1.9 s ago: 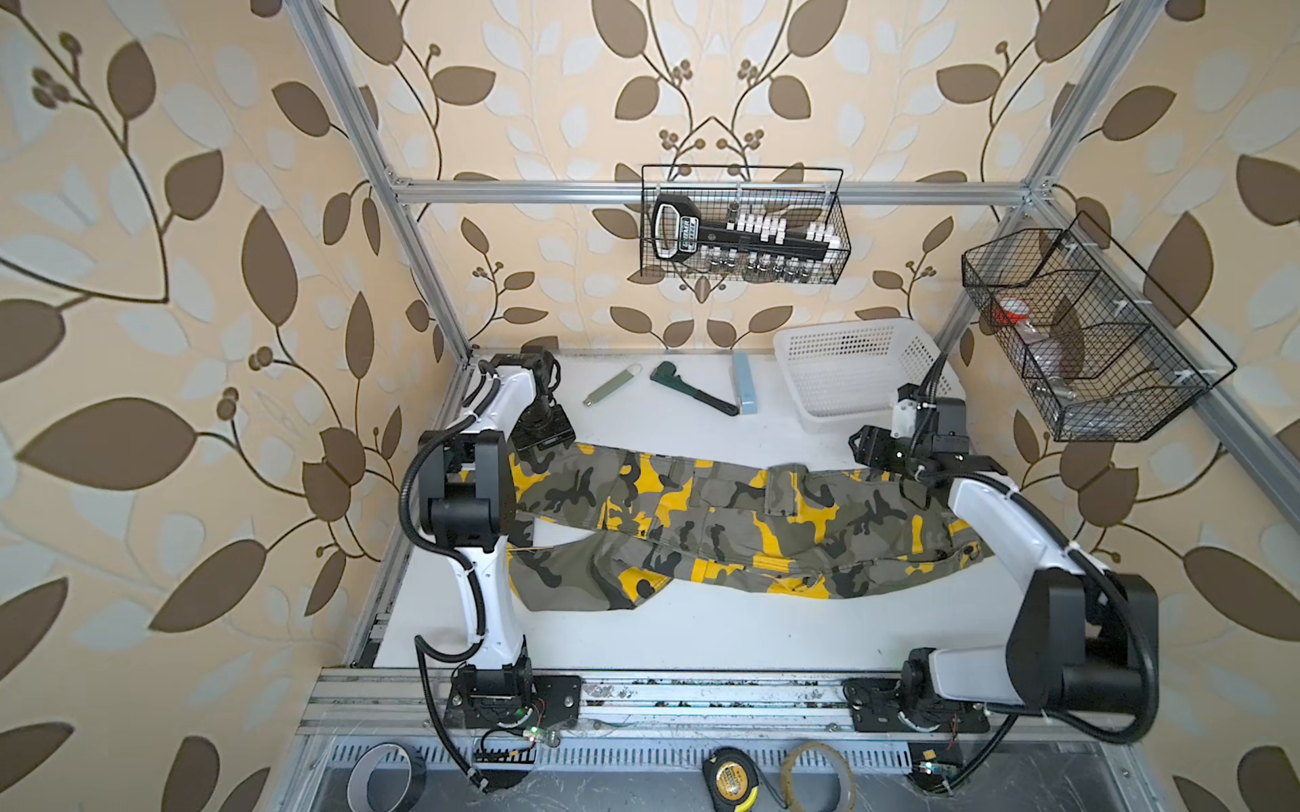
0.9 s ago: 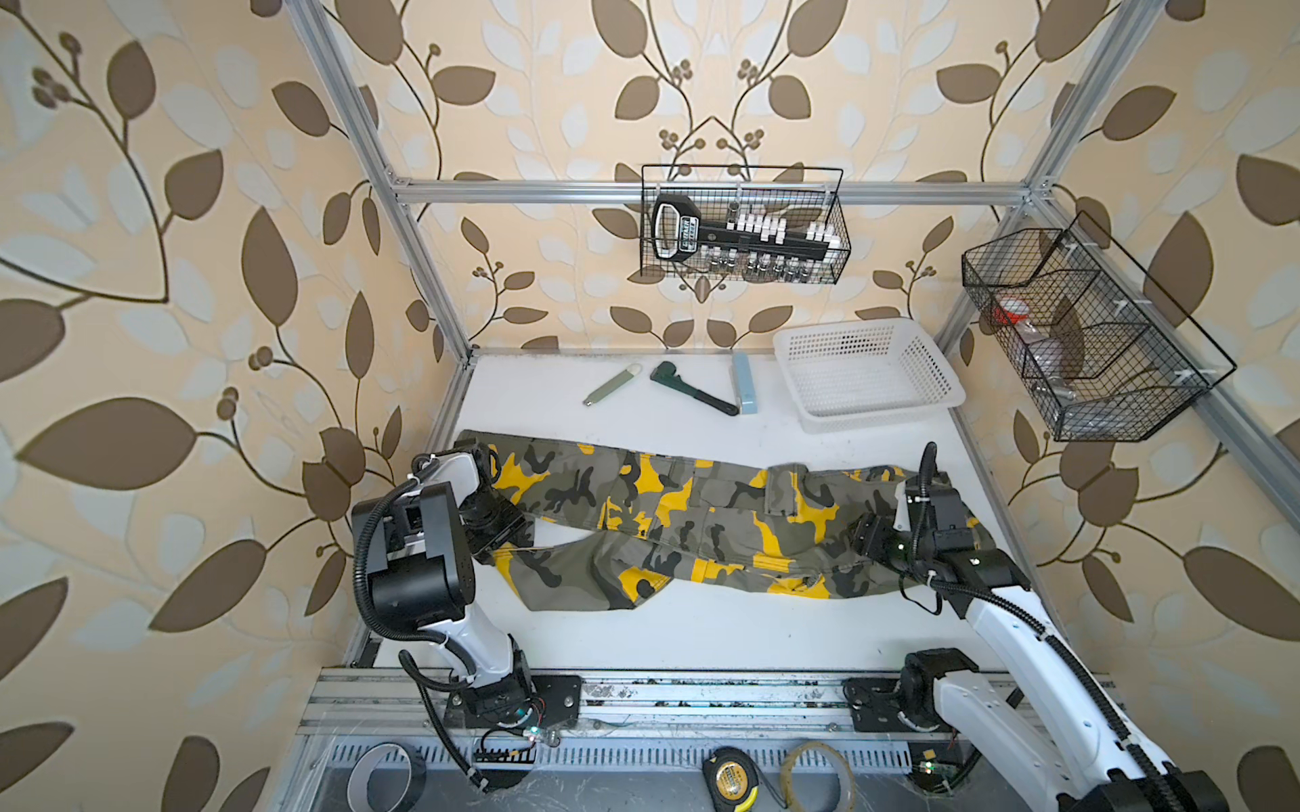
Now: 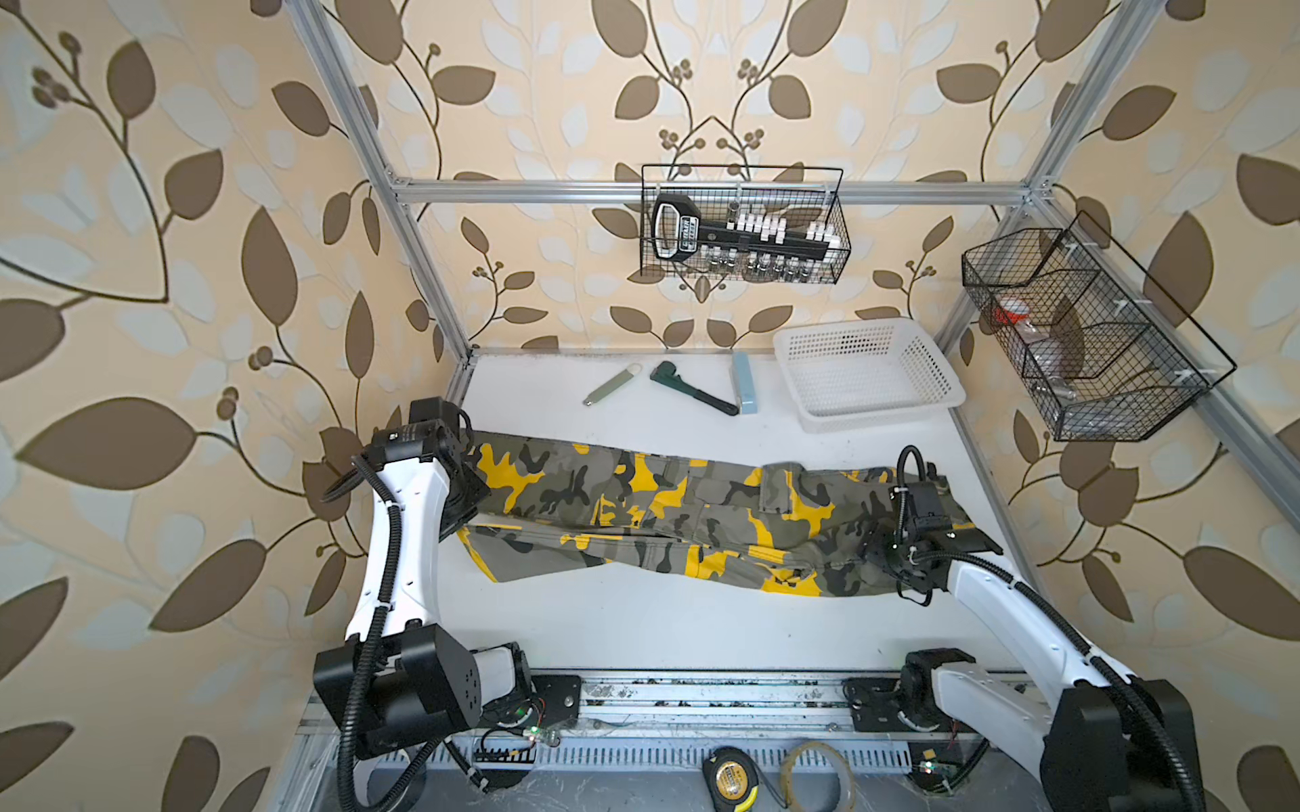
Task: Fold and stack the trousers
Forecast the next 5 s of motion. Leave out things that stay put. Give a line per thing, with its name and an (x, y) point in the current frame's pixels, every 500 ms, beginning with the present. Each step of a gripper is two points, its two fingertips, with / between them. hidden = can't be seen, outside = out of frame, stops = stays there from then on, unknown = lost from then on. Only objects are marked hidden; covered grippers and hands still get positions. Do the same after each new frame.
yellow and grey camouflage trousers: (709, 520) (703, 520) (698, 520) (697, 516) (676, 503) (666, 497) (679, 501) stops
robot's left gripper: (454, 524)/(455, 523) (450, 518)/(452, 517) (462, 512)/(464, 512) (466, 518)/(467, 518) (465, 501)/(466, 500) (467, 494)/(468, 493) (452, 487)/(453, 486) (474, 486)/(475, 486) (480, 503)/(481, 503) stops
robot's right gripper: (863, 549)/(901, 570) (893, 535)/(936, 561) (897, 567)/(925, 595) (915, 542)/(917, 544) (890, 483)/(891, 484) (870, 458)/(871, 459) (923, 485)/(925, 486) (857, 459)/(864, 461) (907, 458)/(931, 469) (889, 478)/(913, 497) (894, 486)/(895, 487)

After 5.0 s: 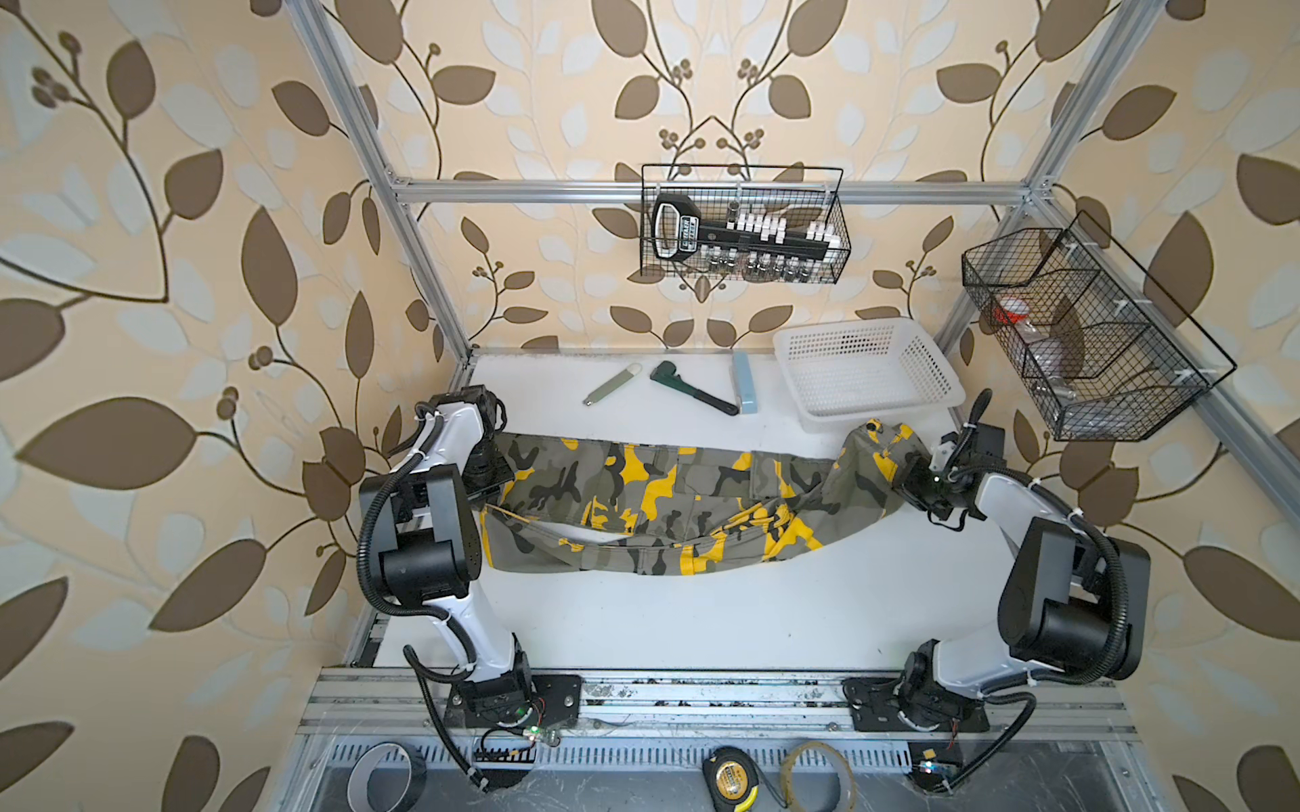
yellow and grey camouflage trousers: (682, 503) (688, 502) (693, 501) (707, 487) (713, 501) (713, 518) (713, 518) (713, 518) (713, 520) (713, 527) (715, 541)
robot's left gripper: (482, 507)/(483, 507) (481, 505)/(482, 504) (477, 502)/(478, 501) (461, 473)/(462, 473) (445, 471)/(447, 470) (465, 501)/(481, 497) (448, 499)/(487, 481) (485, 573)/(512, 541) (507, 555)/(508, 554) (471, 519)/(471, 518) (463, 553)/(464, 552)
robot's right gripper: (894, 486)/(895, 487) (911, 494)/(912, 495) (934, 473)/(935, 474) (964, 468)/(966, 469) (980, 515)/(981, 516) (939, 557)/(941, 558) (943, 561)/(944, 562) (937, 571)/(938, 572) (944, 572)/(945, 573) (952, 578)/(953, 579) (930, 598)/(947, 611)

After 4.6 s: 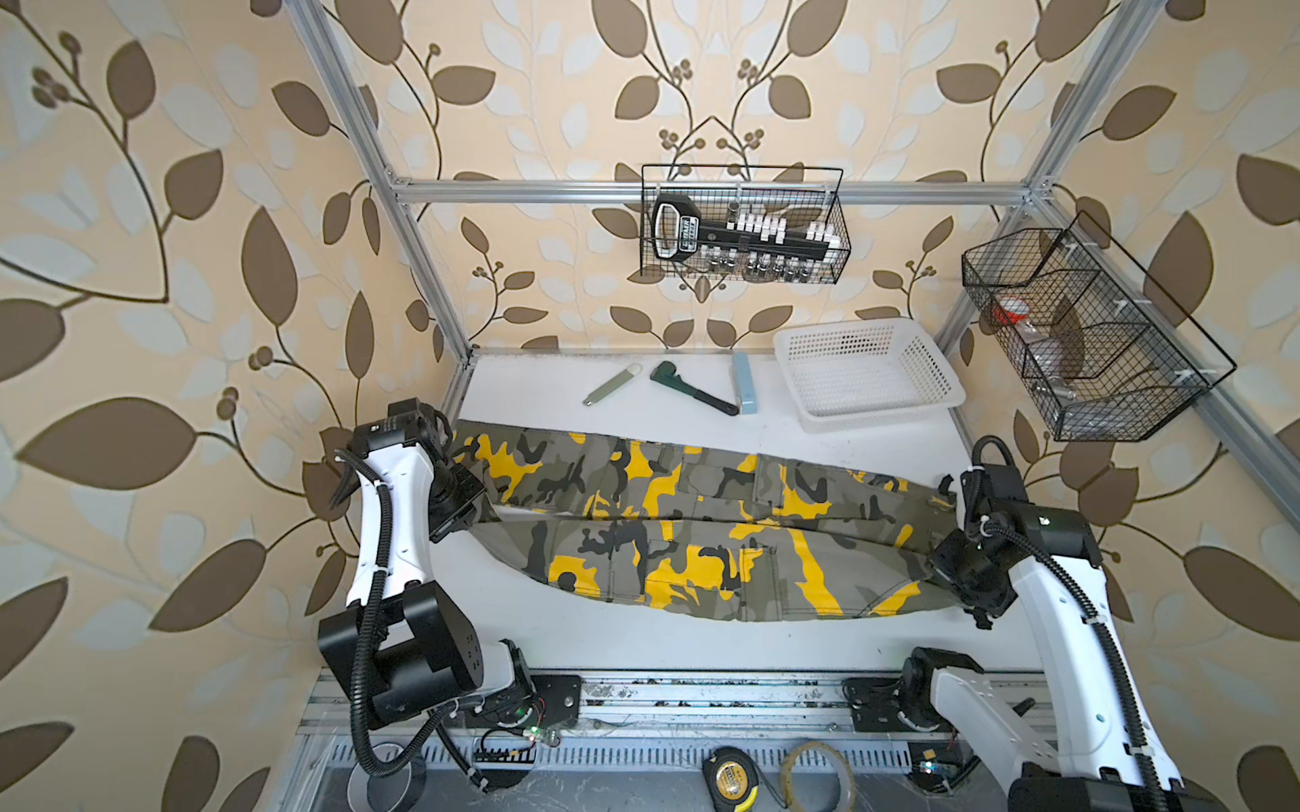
robot's left gripper: (465, 525)/(466, 525) (461, 550)/(463, 549) (463, 549)/(490, 524) (482, 552)/(508, 527) (465, 558)/(493, 530) (461, 570)/(485, 541) (447, 557)/(469, 530) (456, 548)/(457, 548) (411, 552)/(412, 551) (435, 557)/(436, 556) (445, 527)/(467, 512)
robot's right gripper: (951, 587)/(952, 588) (932, 589)/(951, 604) (875, 509)/(898, 527) (874, 500)/(895, 518) (891, 471)/(916, 487) (841, 466)/(873, 473) (759, 509)/(792, 500) (750, 514)/(784, 505) (756, 504)/(788, 496) (767, 488)/(799, 479) (790, 495)/(824, 489)

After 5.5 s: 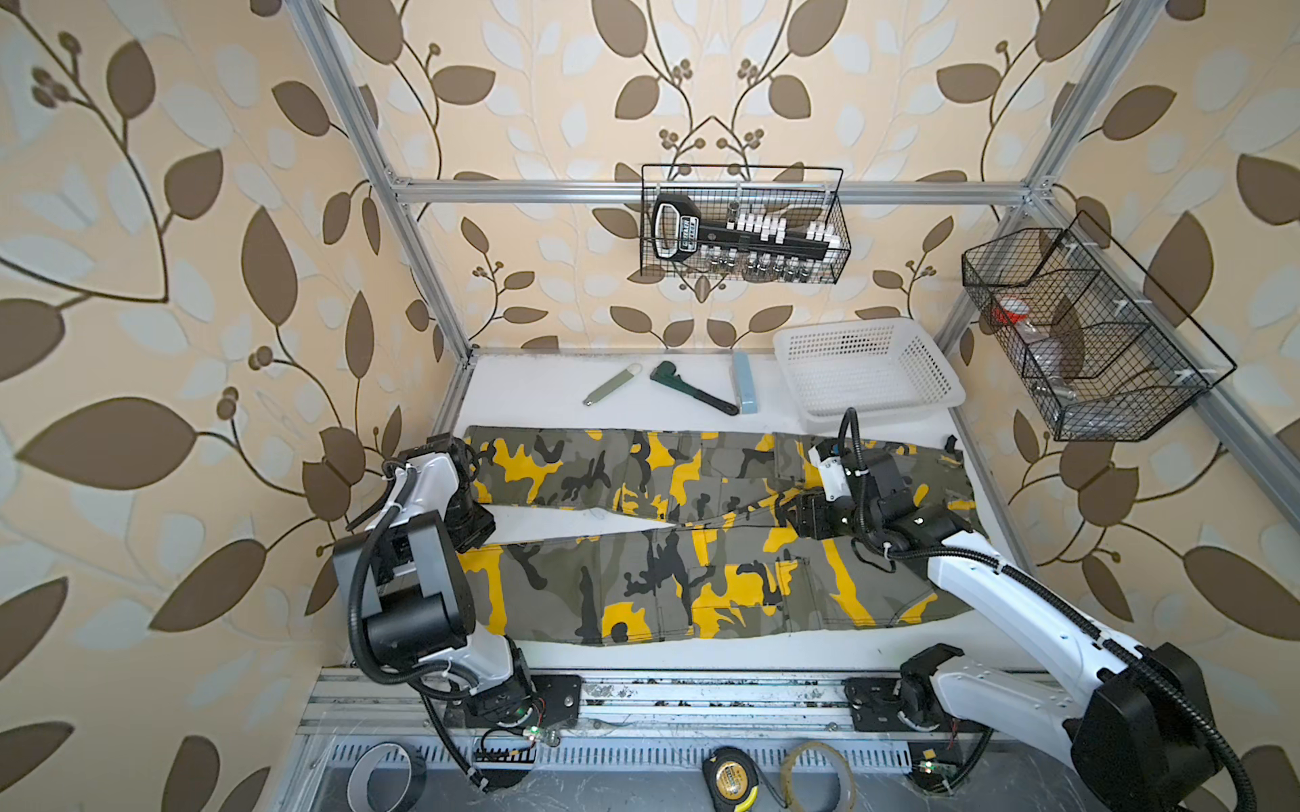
robot's left gripper: (448, 570)/(475, 548) (464, 553)/(470, 547) (468, 547)/(468, 546) (476, 510)/(476, 510) (431, 498)/(431, 497) (435, 534)/(463, 506) (454, 534)/(473, 509) (469, 522)/(469, 522) (450, 507)/(450, 507) (406, 535)/(406, 535) (437, 521)/(437, 521)

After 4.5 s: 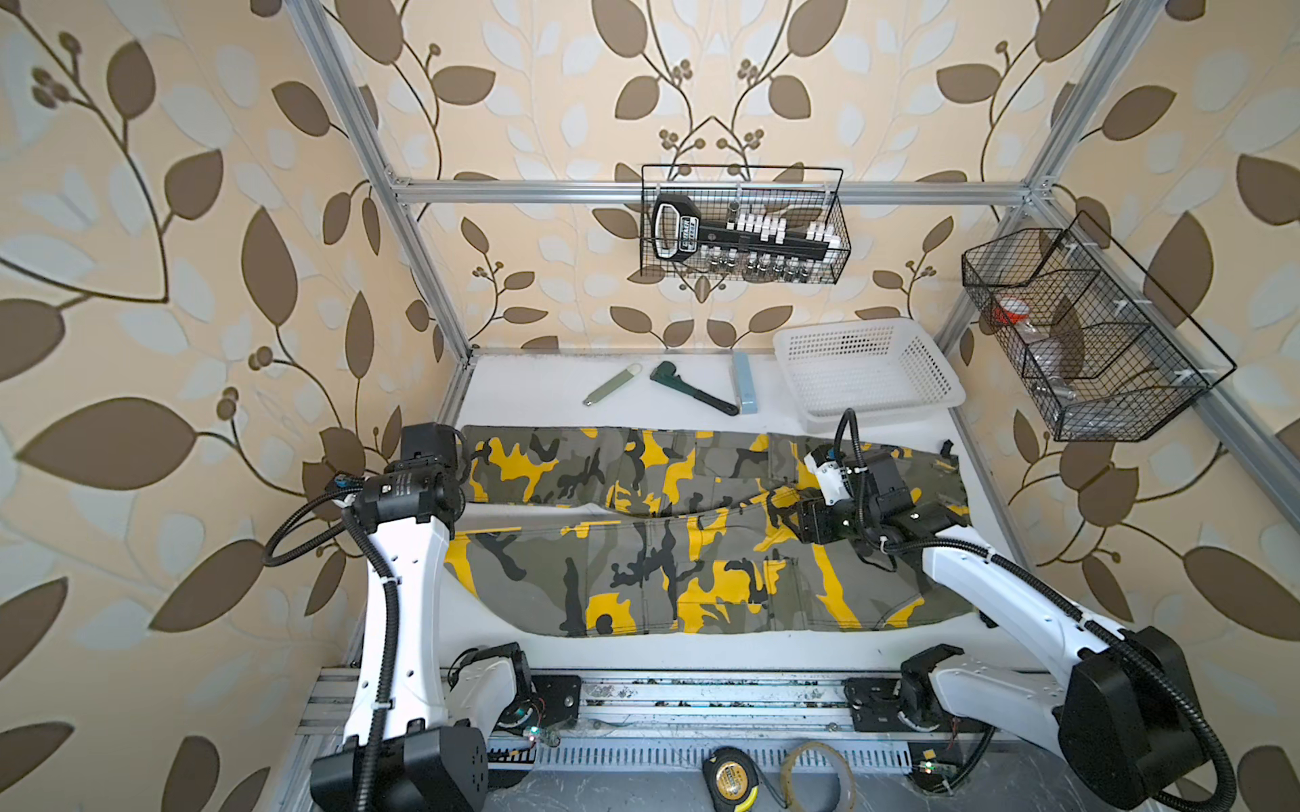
robot's left gripper: (406, 535)/(406, 535) (437, 521)/(437, 521) (450, 514)/(468, 499) (466, 553)/(495, 529) (482, 562)/(511, 539) (465, 558)/(497, 529) (444, 628)/(468, 584) (459, 653)/(474, 607) (477, 654)/(483, 621) (474, 619)/(474, 619) (476, 604)/(476, 603)
robot's right gripper: (783, 518)/(814, 511) (781, 509)/(812, 501) (815, 507)/(850, 507) (848, 540)/(883, 558) (883, 520)/(915, 545) (940, 528)/(976, 562) (953, 603)/(980, 646) (944, 585)/(956, 609) (943, 584)/(950, 596) (948, 583)/(949, 585) (946, 576)/(947, 578)

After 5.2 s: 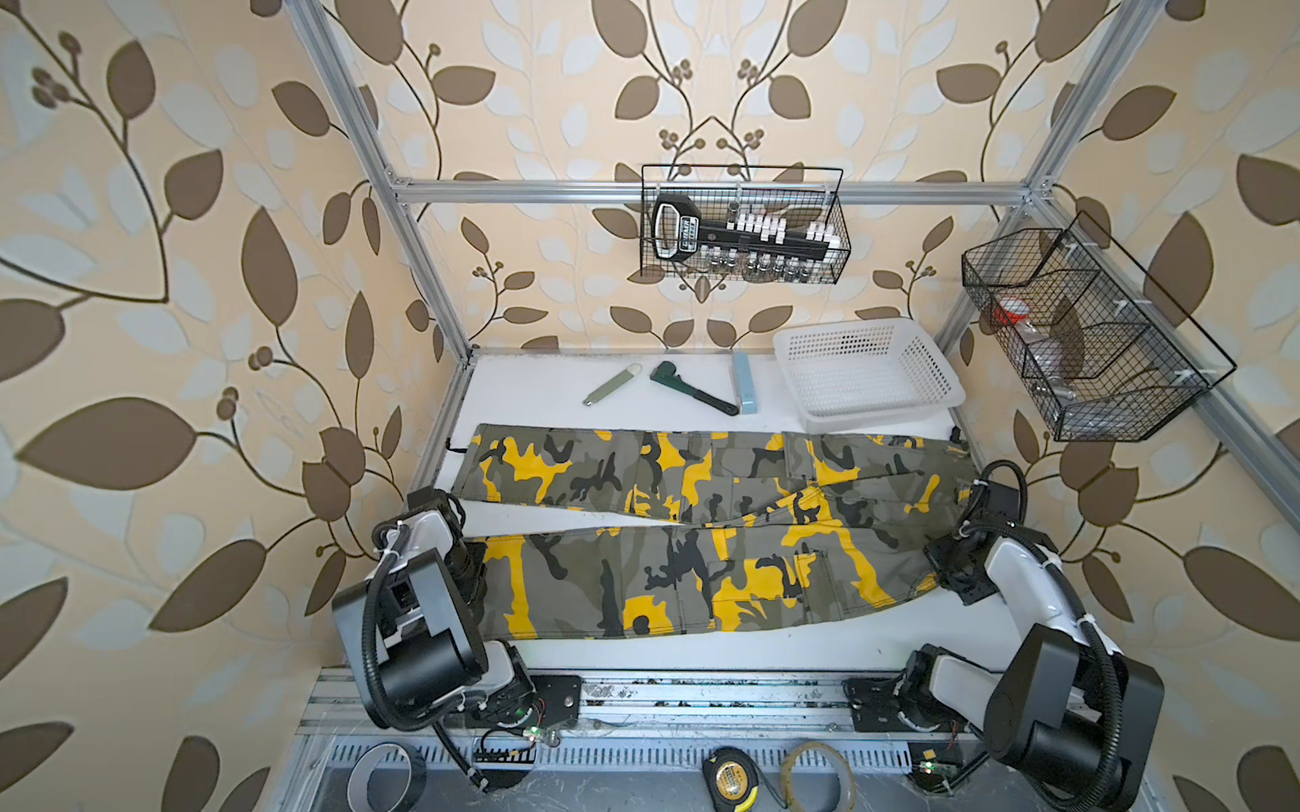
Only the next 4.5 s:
yellow and grey camouflage trousers: (711, 528) (707, 522) (705, 520) (705, 518) (706, 510) (710, 508) (712, 513) (717, 510) (727, 501) (735, 495)
robot's left gripper: (475, 596)/(475, 596) (461, 559)/(468, 543) (463, 610)/(479, 575) (474, 599)/(479, 587) (454, 570)/(454, 569) (423, 570)/(423, 569) (427, 546)/(427, 545) (467, 493)/(468, 492) (494, 447)/(494, 447) (504, 443)/(506, 442)
robot's right gripper: (943, 575)/(944, 577) (925, 581)/(926, 583) (921, 580)/(922, 581) (926, 571)/(927, 573) (942, 549)/(943, 550) (966, 555)/(967, 557) (1007, 568)/(1008, 570) (996, 523)/(998, 525) (980, 491)/(981, 492) (956, 462)/(957, 463)

